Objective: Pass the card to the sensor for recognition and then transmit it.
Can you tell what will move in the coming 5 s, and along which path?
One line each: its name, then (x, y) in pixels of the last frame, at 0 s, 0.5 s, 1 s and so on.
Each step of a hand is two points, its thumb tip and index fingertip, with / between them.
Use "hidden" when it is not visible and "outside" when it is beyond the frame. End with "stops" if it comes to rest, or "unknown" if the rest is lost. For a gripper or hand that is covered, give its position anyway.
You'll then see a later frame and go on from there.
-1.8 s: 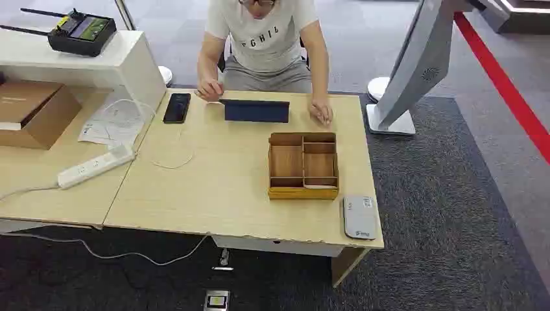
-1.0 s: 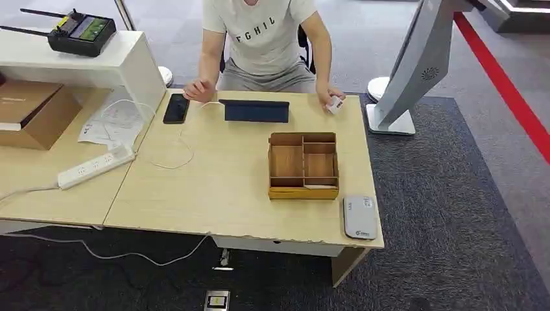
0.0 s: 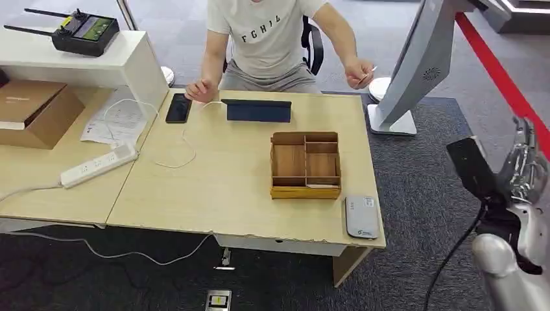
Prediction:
white ID card: (368, 74) (383, 113) (392, 148) (393, 158) (393, 171) (383, 187) (370, 204) (366, 206) (365, 207) (369, 205) hidden
human hand on the left: (211, 88)/(205, 92) (211, 88)/(205, 92) (211, 88)/(205, 93) (211, 88)/(205, 93) (213, 88)/(207, 93) (223, 90)/(224, 95) (235, 92)/(245, 98) (233, 89)/(239, 94) (234, 89)/(238, 93) (234, 91)/(240, 96) (231, 89)/(234, 94)
human hand on the right: (362, 76)/(372, 74) (382, 108)/(391, 108) (393, 137)/(402, 138) (392, 148)/(401, 148) (373, 134)/(380, 136) (344, 124)/(352, 128) (315, 118)/(323, 123) (315, 118)/(323, 123) (315, 118)/(322, 123) (314, 118)/(322, 124) (307, 118)/(316, 123)
robot hand: (484, 155)/(518, 118) (428, 163)/(456, 117) (392, 169)/(414, 122) (391, 158)/(405, 139) (386, 164)/(399, 153) (378, 180)/(389, 168) (369, 197)/(378, 185) (365, 202)/(375, 191) (364, 203)/(373, 192) (367, 199)/(376, 187) (354, 178)/(362, 164)

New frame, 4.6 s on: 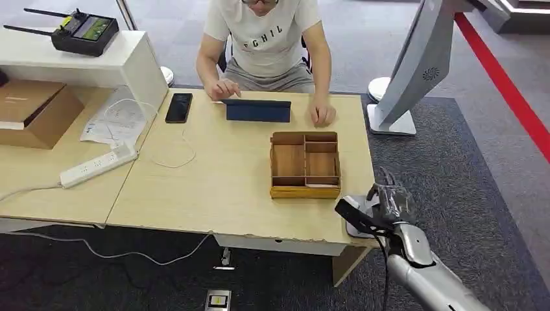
white ID card: (370, 204) hidden hidden hidden hidden hidden hidden hidden hidden (319, 111) (318, 111)
human hand on the left: (235, 91)/(241, 97) (230, 88)/(233, 94) (226, 85)/(225, 90) (222, 82)/(217, 87) (222, 82)/(217, 87) (235, 89)/(243, 95) (233, 89)/(237, 96) (235, 90)/(239, 97) (236, 90)/(241, 98) (237, 90)/(242, 97) (237, 89)/(244, 94)
human hand on the right: (314, 119)/(321, 124) (306, 118)/(315, 123) (298, 117)/(308, 122) (290, 116)/(302, 121) (307, 119)/(316, 121) (304, 88)/(313, 95) (315, 103)/(321, 109) (314, 105)/(320, 112) (313, 108)/(319, 114) stops
robot hand: (368, 198)/(377, 186) (350, 173)/(358, 158) (333, 147)/(339, 131) (315, 121)/(320, 104) (315, 123)/(320, 105) (298, 140)/(305, 93) (331, 159)/(348, 100) (321, 183)/(339, 126) (311, 207)/(330, 153) (305, 219)/(321, 168) (304, 216)/(312, 165)

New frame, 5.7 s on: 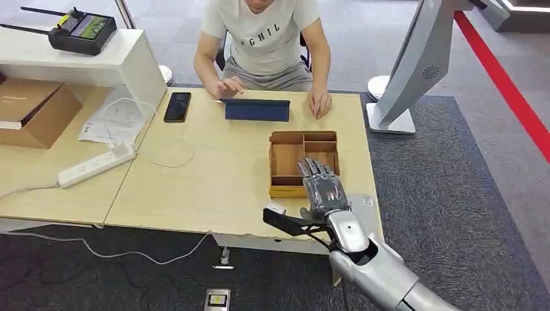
human hand on the left: (236, 88)/(246, 89) (233, 84)/(237, 90) (233, 85)/(236, 92) (233, 86)/(237, 94) (233, 87)/(238, 95) (234, 88)/(239, 97) (235, 88)/(240, 98) (235, 88)/(240, 97) (235, 88)/(240, 95) stops
robot hand: (303, 211)/(301, 162) (304, 212)/(301, 163) (303, 210)/(297, 163) (304, 205)/(297, 161) (309, 196)/(303, 155) (312, 193)/(307, 154) (315, 191)/(310, 154) (313, 186)/(307, 150) (322, 188)/(316, 150) (336, 189)/(333, 149) (331, 191)/(326, 154)

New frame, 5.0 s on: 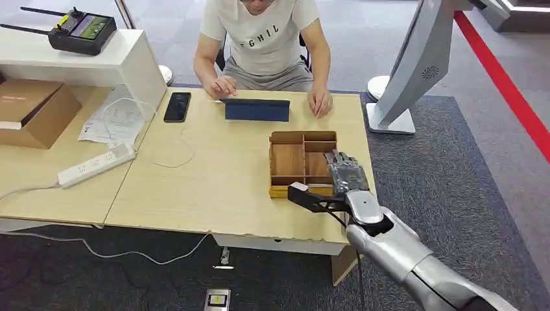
robot hand: (331, 191)/(326, 154) (334, 194)/(332, 157) (326, 193)/(320, 159) (322, 192)/(313, 161) (322, 192)/(315, 161) (322, 192)/(314, 161) (321, 192)/(313, 161) (318, 191)/(310, 161) (316, 190)/(311, 169) (314, 190)/(313, 177) (314, 190)/(313, 178)

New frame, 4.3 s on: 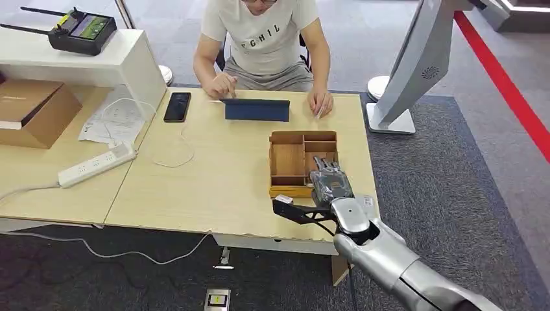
human hand on the left: (233, 86)/(234, 97) (230, 85)/(230, 95) (227, 84)/(226, 93) (224, 83)/(222, 92) (220, 84)/(217, 90) (217, 86)/(214, 92) stops
human hand on the right: (313, 109)/(321, 115) (314, 109)/(322, 113) (315, 108)/(324, 111) (315, 109)/(325, 110) (311, 112)/(320, 114) (308, 110)/(316, 113) (301, 91)/(307, 95) (297, 85)/(304, 89) (299, 98)/(307, 102) (301, 112)/(311, 115) (304, 117)/(315, 121)
robot hand: (315, 190)/(313, 176) (314, 190)/(313, 178) (314, 190)/(313, 179) (314, 189)/(313, 178) (314, 180)/(312, 168) (313, 170)/(310, 157) (296, 149)/(294, 136) (289, 137)/(288, 121) (296, 137)/(295, 115) (303, 137)/(303, 109) (322, 140)/(324, 105)

